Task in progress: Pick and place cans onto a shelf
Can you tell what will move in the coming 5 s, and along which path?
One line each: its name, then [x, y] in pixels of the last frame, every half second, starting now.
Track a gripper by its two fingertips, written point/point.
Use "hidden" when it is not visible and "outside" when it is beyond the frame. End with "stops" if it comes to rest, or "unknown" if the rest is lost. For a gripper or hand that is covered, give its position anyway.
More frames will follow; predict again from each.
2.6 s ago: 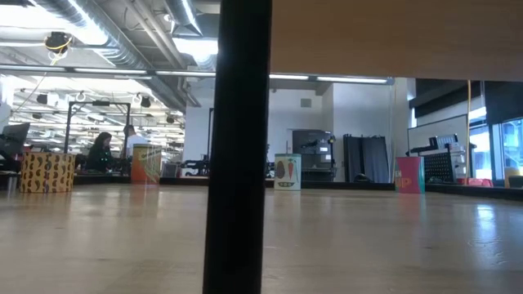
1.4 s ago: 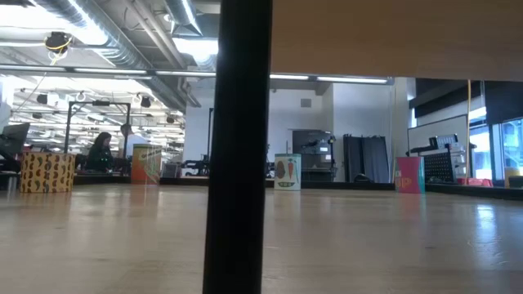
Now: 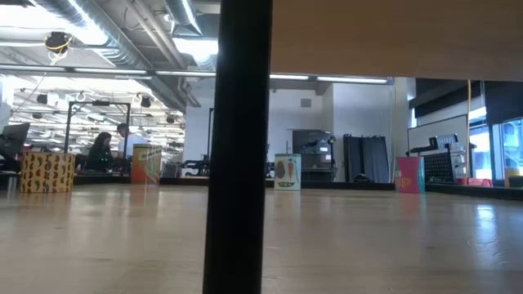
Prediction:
robot's left gripper: outside outside outside outside outside outside outside outside [206, 22]/[211, 21] [166, 94]/[170, 95] [159, 132]/[163, 133]

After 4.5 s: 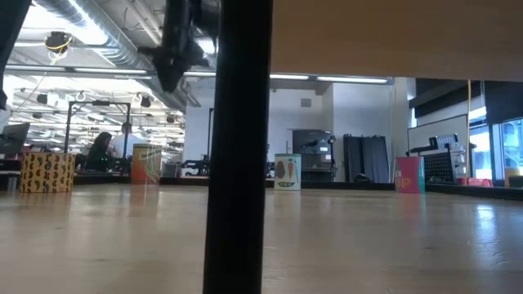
orange and green can: [146, 164] [146, 164] [146, 164] [146, 164] [154, 160] [182, 131] [210, 94] hidden hidden hidden hidden
robot's left gripper: [166, 94]/[170, 95] [159, 132]/[163, 133] [157, 143]/[161, 144] [156, 146]/[160, 147] [157, 150]/[157, 150] [182, 116]/[182, 116] [230, 40]/[230, 40] outside outside outside outside

